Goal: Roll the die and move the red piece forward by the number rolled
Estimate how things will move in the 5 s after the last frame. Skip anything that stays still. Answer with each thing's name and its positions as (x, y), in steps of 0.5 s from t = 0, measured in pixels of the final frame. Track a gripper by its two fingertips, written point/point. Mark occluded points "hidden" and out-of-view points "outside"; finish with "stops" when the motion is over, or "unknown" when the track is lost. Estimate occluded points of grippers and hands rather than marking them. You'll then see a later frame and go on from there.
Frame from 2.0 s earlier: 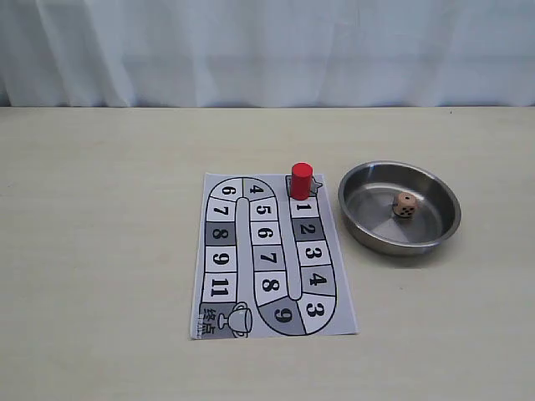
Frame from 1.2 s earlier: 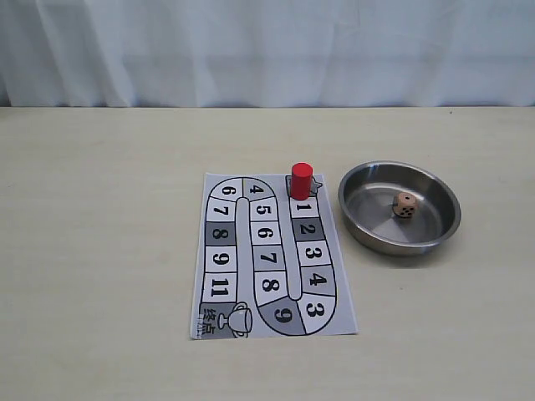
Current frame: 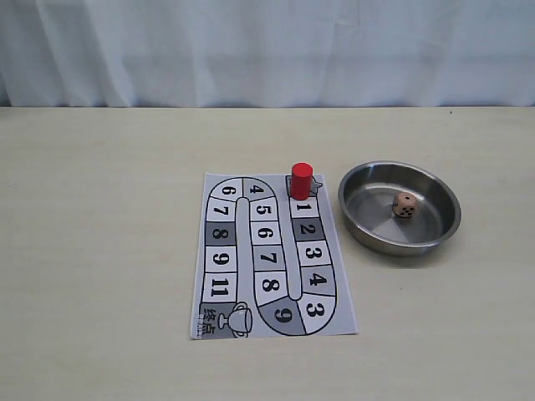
wooden die: (405, 205) (405, 205) (405, 205) (405, 205) (405, 205) (405, 205) (405, 205) (407, 202) (414, 195) (447, 210) (512, 239)
robot's right gripper: outside outside (526, 103)/(531, 103) (439, 144)/(482, 143) (395, 176)/(432, 171) (388, 202)/(423, 199) (388, 206)/(421, 203) (393, 205)/(414, 205) (394, 190)/(417, 190) (418, 209)/(444, 208) (492, 243)/(522, 238)

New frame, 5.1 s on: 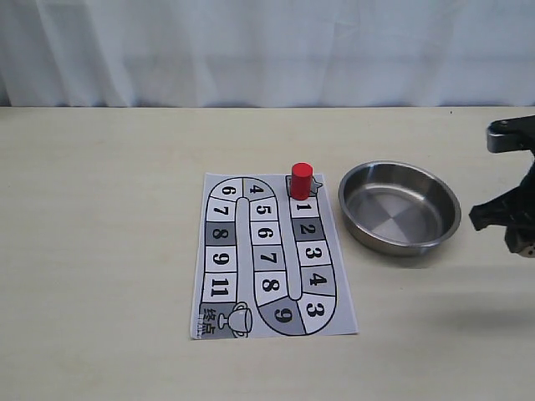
wooden die: (525, 244) hidden (380, 302) (240, 343) (203, 355) stops
robot's right gripper: (507, 243)/outside (530, 250)/outside (398, 260)/(451, 268) (461, 280)/(489, 282) (478, 271)/(482, 271) (390, 267)/(393, 266) (308, 294)/(310, 292) (234, 326)/(236, 323) (233, 386)/(235, 382) stops

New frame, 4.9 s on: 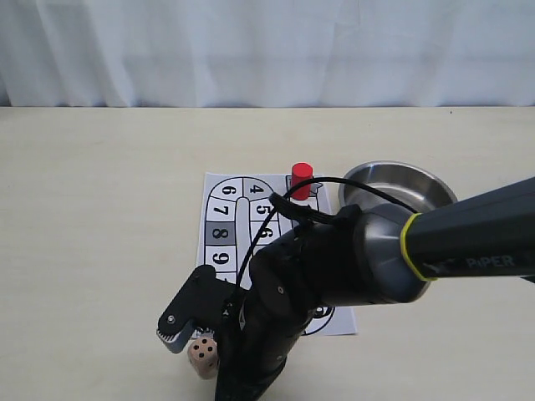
robot's right gripper: (232, 387)/(234, 384) (232, 387)/(234, 384) (231, 383)/(233, 379) (253, 294)/(255, 291) (292, 224)/(323, 211) (262, 171)/(301, 160) (286, 157)/(323, 151) (284, 167)/(320, 162) (280, 182)/(314, 175) (284, 180)/(306, 175) (285, 170)/(307, 165)

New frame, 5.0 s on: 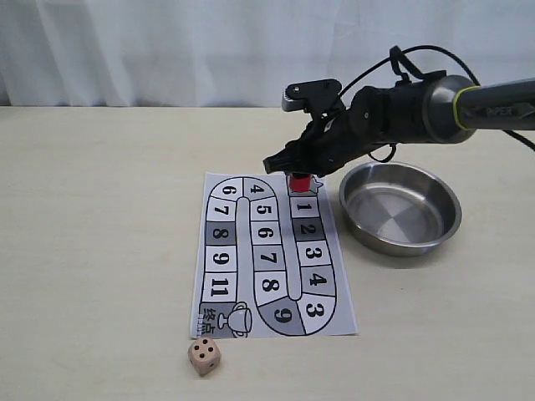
red cylindrical game piece: (300, 174) (303, 192) (309, 196) (316, 204) (317, 202) (311, 239) (311, 247) (310, 256) (310, 261) hidden (309, 261)
robot's right gripper: (285, 170)/(307, 165) (289, 189)/(311, 183) (290, 176)/(312, 170) (302, 204)/(324, 197) (303, 189)/(326, 182) (294, 237)/(317, 227) (304, 237)/(328, 227) (298, 251)/(322, 239) (292, 265)/(316, 252) (287, 275)/(322, 257) (280, 233)/(322, 214)

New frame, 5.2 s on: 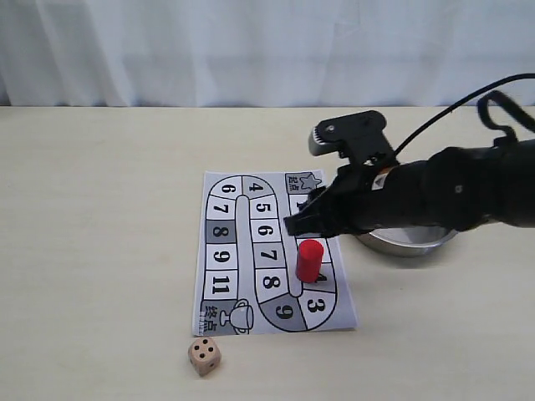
robot's right gripper: (302, 214)/(329, 205) (436, 211)/(439, 211) (471, 204)/(475, 203) (509, 146)/(513, 146) outside outside outside outside outside outside outside

